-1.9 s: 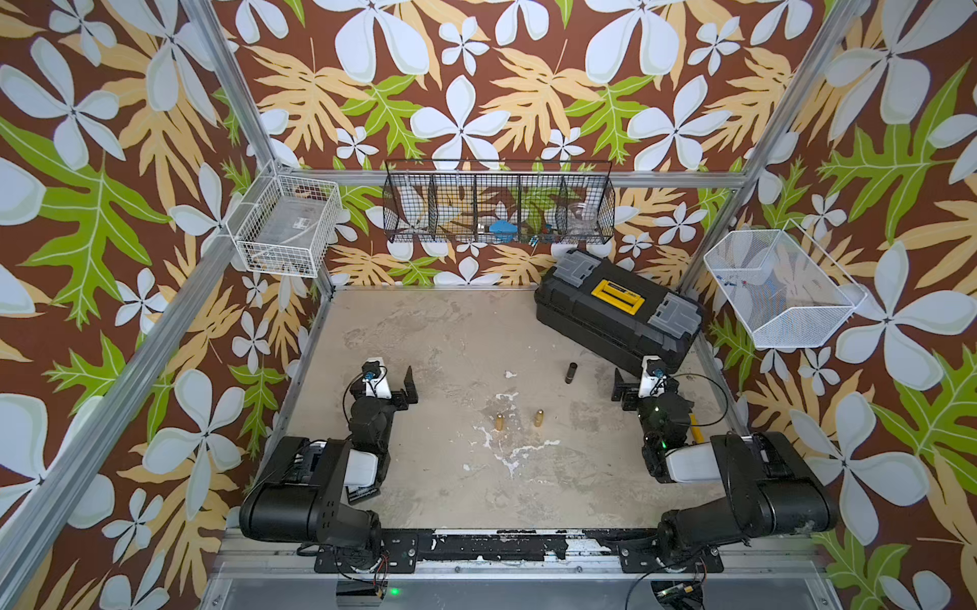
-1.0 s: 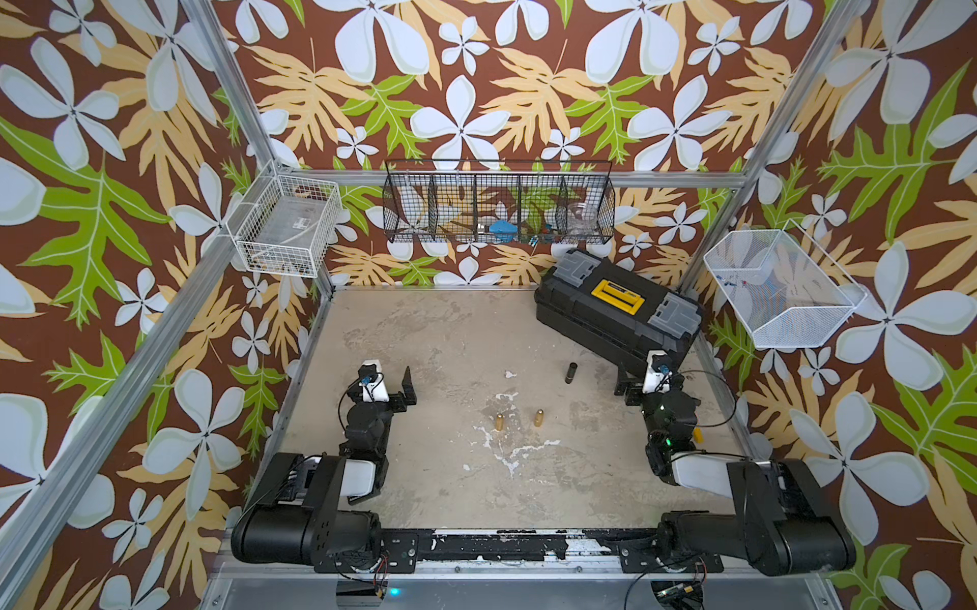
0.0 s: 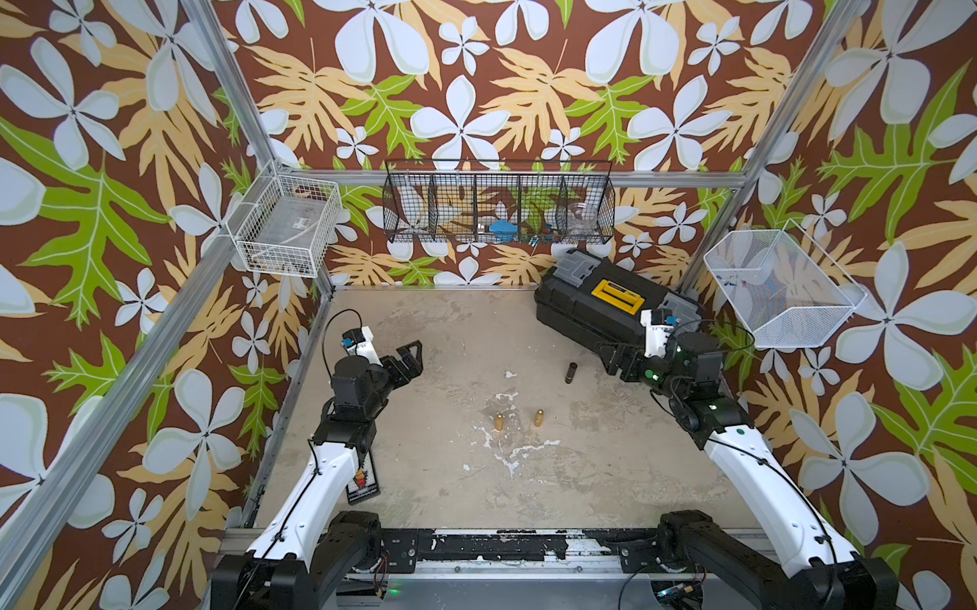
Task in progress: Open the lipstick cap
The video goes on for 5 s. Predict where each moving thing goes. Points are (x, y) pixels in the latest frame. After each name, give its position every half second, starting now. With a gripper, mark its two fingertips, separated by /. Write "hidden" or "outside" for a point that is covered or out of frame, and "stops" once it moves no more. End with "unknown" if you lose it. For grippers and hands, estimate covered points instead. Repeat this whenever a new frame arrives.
gold lipstick cap: (499, 419) (499, 419) (499, 419) (499, 419) (499, 419) hidden hidden hidden hidden hidden (499, 387)
gold lipstick base: (499, 424) (499, 424) (499, 424) (499, 424) (499, 424) hidden hidden hidden hidden hidden (494, 392)
robot's left gripper: (391, 357)/(420, 344) (428, 391)/(450, 380) (423, 397)/(445, 384) (417, 400)/(440, 386) (432, 411)/(454, 399) (443, 431)/(464, 420) (443, 427)/(463, 420) (443, 424)/(464, 418) (443, 423)/(464, 417) (447, 400)/(468, 398) (461, 388)/(481, 408)
robot's right gripper: (596, 345)/(621, 347) (555, 372)/(575, 365) (540, 392)/(559, 381) (522, 420)/(537, 407) (501, 420)/(515, 408) (493, 420)/(508, 409) (490, 420)/(502, 410) (491, 422)/(501, 415) (495, 421)/(499, 418) (502, 390)/(507, 387) (499, 380)/(503, 376)

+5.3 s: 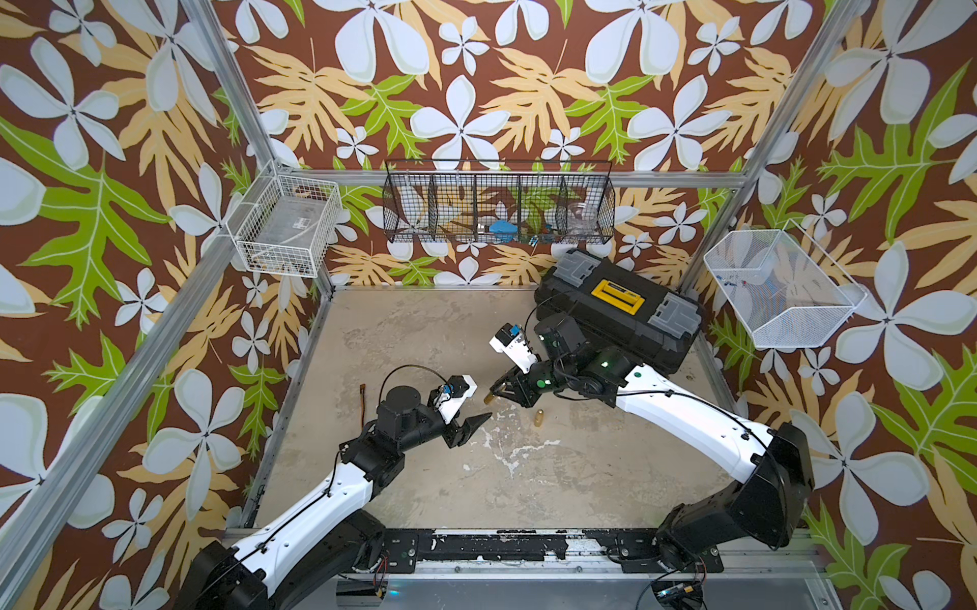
gold lipstick base: (489, 398) (483, 404) (480, 406) (479, 406) (479, 406) (479, 406) (479, 404) (479, 400) (467, 393) stops
robot's left gripper: (475, 391)/(490, 414) (480, 395)/(490, 413) (482, 399)/(488, 410) (483, 400)/(488, 408) (483, 403)/(488, 411) (482, 403)/(487, 411) (481, 401)/(486, 409) (477, 400)/(482, 408) (465, 396)/(471, 403) stops

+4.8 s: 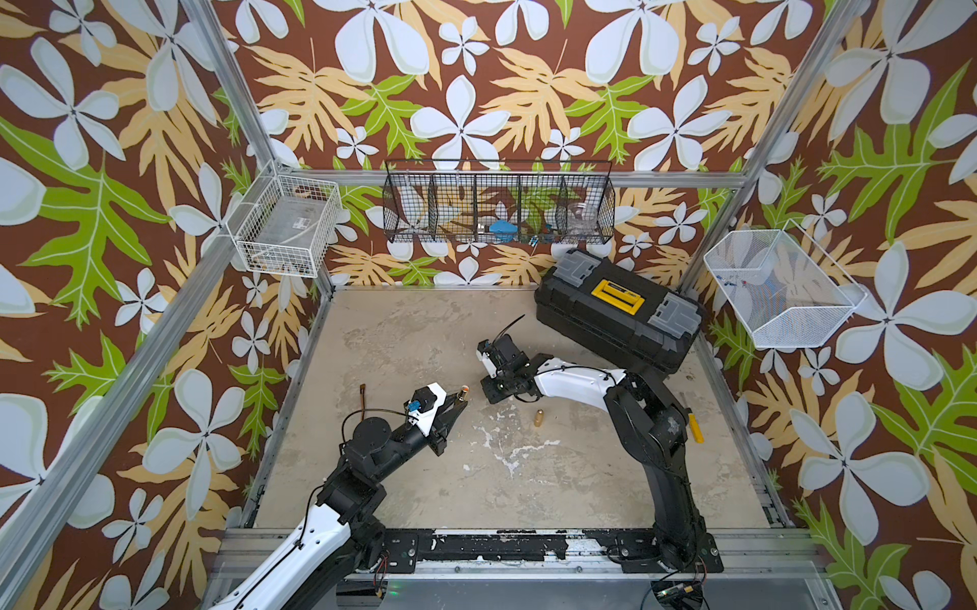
robot's left gripper: (459, 396)/(466, 403) (459, 396)/(466, 403) (459, 396)/(466, 403) (465, 401)/(471, 408) (469, 403)/(475, 411) (470, 404)/(476, 412) (470, 404)/(476, 412) (468, 401)/(478, 416) (463, 396)/(480, 417) (436, 378)/(459, 391) (413, 371)/(440, 378)
robot's right gripper: (486, 390)/(491, 388) (484, 391)/(492, 386) (487, 376)/(497, 371) (492, 365)/(501, 356) (475, 399)/(481, 381) (469, 406)/(474, 389) (468, 405)/(470, 397) (469, 405)/(470, 399) (480, 384)/(484, 380) (490, 392)/(495, 388) (483, 401)/(487, 398)

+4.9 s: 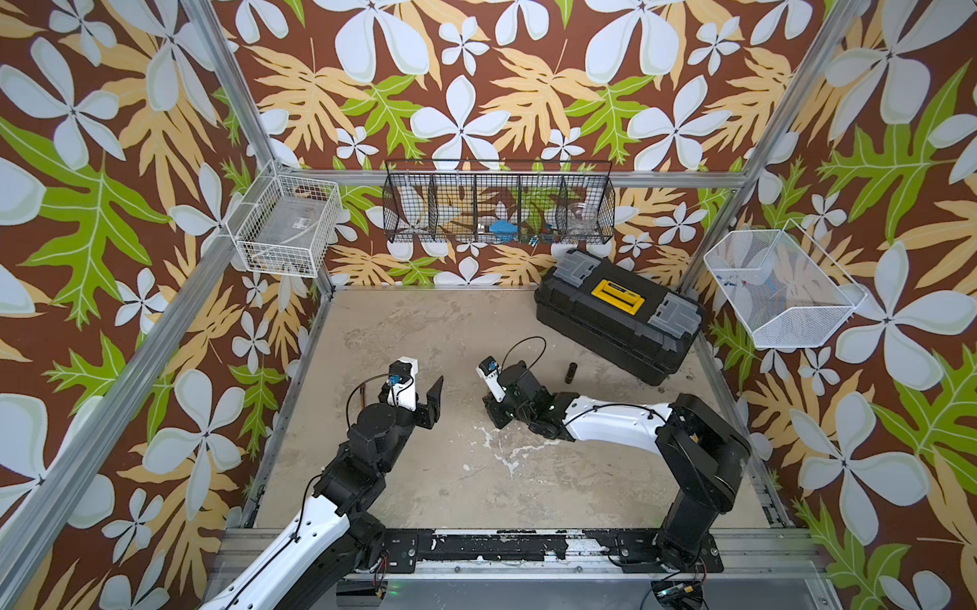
robot's left gripper: (414, 371)/(442, 378) (409, 371)/(438, 377) (408, 371)/(439, 377) (409, 371)/(440, 378) (412, 371)/(444, 380) (409, 372)/(450, 382) (454, 392)/(483, 405) (489, 414)/(518, 429) (490, 412)/(520, 427) (488, 407)/(518, 424) (486, 405)/(516, 422)
robot's right gripper: (484, 400)/(489, 396) (482, 402)/(486, 399) (485, 403)/(489, 399) (483, 403)/(490, 397) (480, 401)/(492, 391) (488, 388)/(503, 377) (532, 377)/(548, 371) (538, 401)/(552, 396) (532, 411)/(544, 405) stops

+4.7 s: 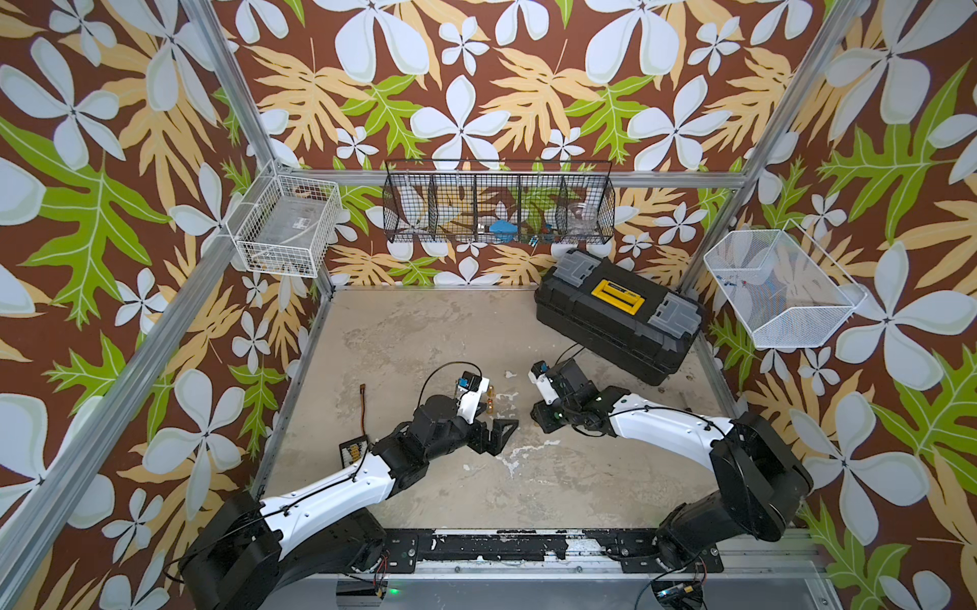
robot's left gripper: (487, 407)/(517, 424) (486, 405)/(516, 422) (491, 401)/(518, 430) (501, 399)/(518, 427) stops
robot's right gripper: (532, 416)/(541, 411) (535, 414)/(541, 411) (526, 390)/(531, 387) (516, 399)/(520, 395) (513, 402)/(517, 399) (512, 401)/(515, 397) stops

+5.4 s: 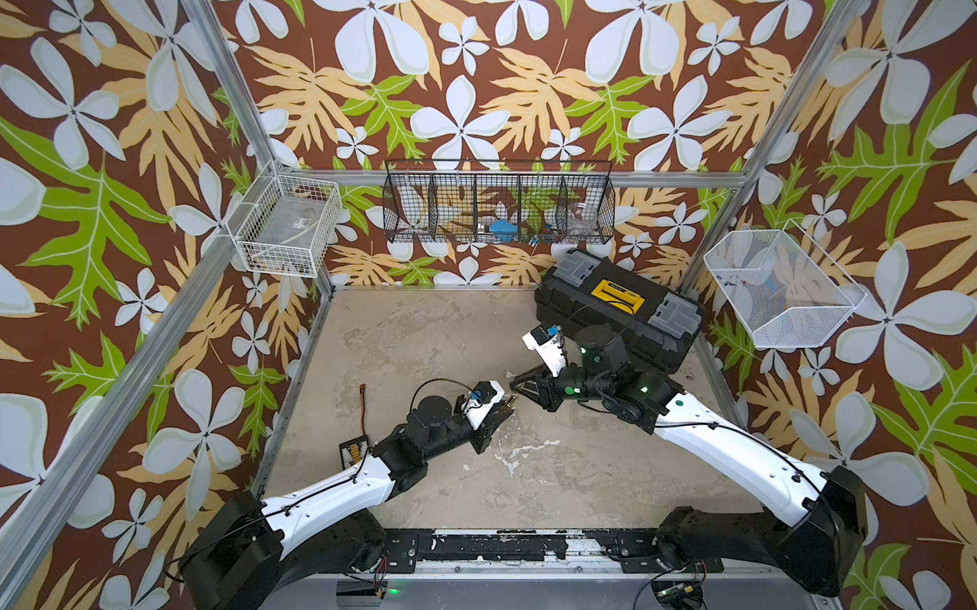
gold lipstick base: (507, 403) (499, 401) (489, 398) (487, 398) (486, 398) (485, 398) (486, 399) (489, 403) (493, 407) stops
robot's left gripper: (506, 403)/(512, 411) (496, 403)/(502, 410) (486, 398)/(493, 405) (486, 400)/(492, 407) (483, 400)/(490, 407) (483, 401)/(489, 408) (483, 401)/(489, 408) (488, 404)/(494, 412) stops
robot's right gripper: (511, 386)/(514, 382) (523, 376)/(527, 374) (516, 390)/(522, 388) (514, 393)/(519, 391) (513, 389)/(518, 386) (512, 391)/(519, 387) (511, 386)/(521, 381) (515, 362)/(527, 355) (507, 397)/(513, 380) (497, 411)/(502, 392) (493, 413)/(495, 404)

